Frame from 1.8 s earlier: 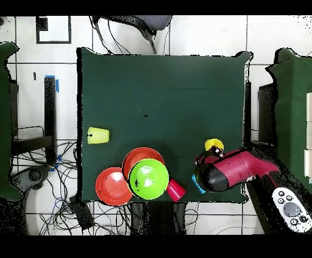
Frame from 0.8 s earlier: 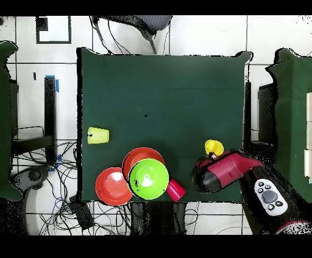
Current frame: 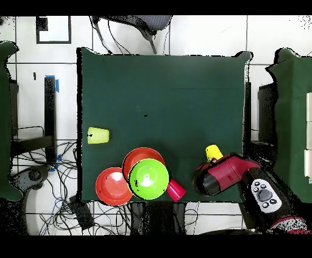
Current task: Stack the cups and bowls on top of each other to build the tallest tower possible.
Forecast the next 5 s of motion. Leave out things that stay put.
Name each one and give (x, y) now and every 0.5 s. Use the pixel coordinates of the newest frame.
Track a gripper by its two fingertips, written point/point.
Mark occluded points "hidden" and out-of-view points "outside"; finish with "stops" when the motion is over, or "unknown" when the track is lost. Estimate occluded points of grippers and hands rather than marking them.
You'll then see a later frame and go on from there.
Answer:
yellow cup: (214, 154) (217, 153) (217, 153) (217, 153) (214, 159) (223, 162) (230, 165) (232, 165) (230, 163) (228, 160) (227, 159)
gripper: (205, 166)/(212, 160) (207, 163)/(208, 162) (208, 163)/(208, 163) (208, 161)/(208, 161) (215, 160)/(215, 160) (217, 164)/(217, 164) (211, 163)/(211, 163) (206, 164)/(206, 164) (197, 166)/(197, 166) (199, 172)/(199, 172) (207, 176)/(207, 176)

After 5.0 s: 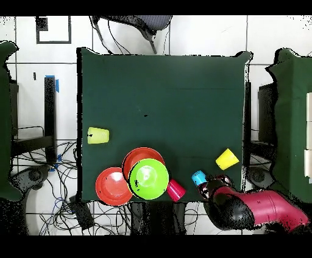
gripper: (207, 176)/(207, 176) (207, 181)/(207, 181) (196, 186)/(196, 186) (195, 190)/(195, 190) (201, 194)/(201, 194) (203, 199)/(203, 199) (206, 200)/(206, 200) (210, 196)/(210, 196) (212, 194)/(212, 194) stops

